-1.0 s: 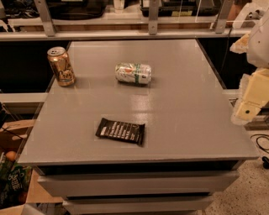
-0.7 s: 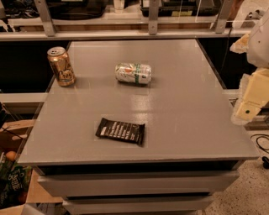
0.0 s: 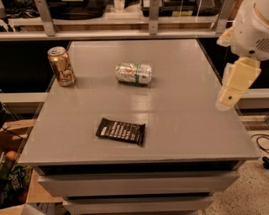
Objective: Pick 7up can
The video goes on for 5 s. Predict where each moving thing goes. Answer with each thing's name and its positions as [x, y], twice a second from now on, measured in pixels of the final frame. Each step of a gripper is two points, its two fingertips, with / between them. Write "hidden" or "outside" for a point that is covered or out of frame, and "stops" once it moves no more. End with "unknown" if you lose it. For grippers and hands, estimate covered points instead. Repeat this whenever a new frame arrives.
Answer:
robot gripper: [222, 108]/[218, 43] [204, 96]/[199, 38] [194, 87]/[188, 33] [182, 85]/[177, 33] [163, 81]/[158, 33] [149, 81]/[147, 35] [139, 81]/[139, 39] [134, 84]/[134, 46] [129, 86]/[129, 53] [127, 81]/[128, 63] [127, 79]/[128, 64]

